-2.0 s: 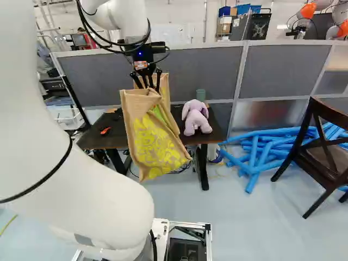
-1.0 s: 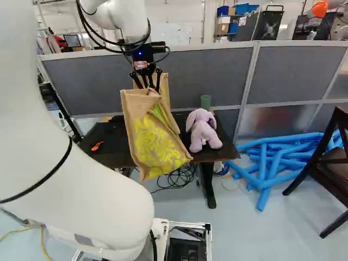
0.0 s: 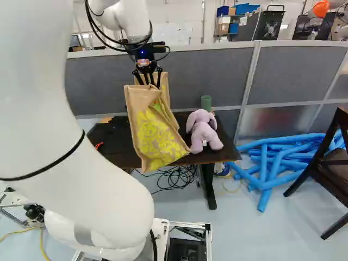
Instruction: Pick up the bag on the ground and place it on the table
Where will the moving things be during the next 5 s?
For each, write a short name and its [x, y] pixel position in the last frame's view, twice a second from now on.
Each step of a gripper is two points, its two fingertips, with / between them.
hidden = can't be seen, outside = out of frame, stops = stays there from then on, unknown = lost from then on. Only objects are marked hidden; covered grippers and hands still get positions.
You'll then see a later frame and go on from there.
burlap tote bag with yellow print: [154, 125] [147, 121] [148, 123] [153, 123] [156, 122] [156, 125] [157, 127] stops
robot's right gripper: [156, 105]/[157, 104] [149, 102]/[150, 102] [149, 106]/[150, 105] [153, 107]/[154, 107] [155, 109]/[156, 109] [156, 112]/[157, 112] [152, 112]/[161, 111] [145, 109]/[167, 109] [145, 107]/[167, 106] [141, 104]/[165, 104] [137, 101]/[163, 101]

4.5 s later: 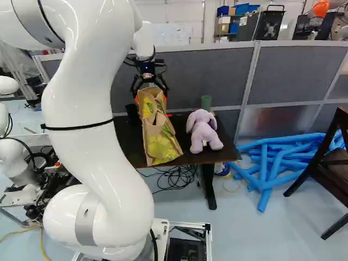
burlap tote bag with yellow print: [158, 129] [158, 128] [158, 128] [160, 123] [163, 116] [166, 109] [168, 106] stops

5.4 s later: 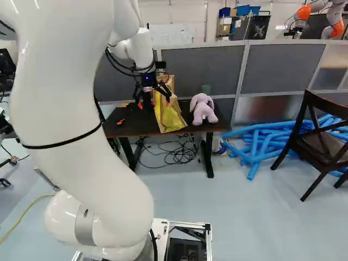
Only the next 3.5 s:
robot's right gripper: [144, 109]/[168, 107] [148, 112]/[170, 111] [151, 115]/[173, 114] [152, 118]/[174, 117] [152, 120]/[175, 120] [152, 121]/[175, 122] stops

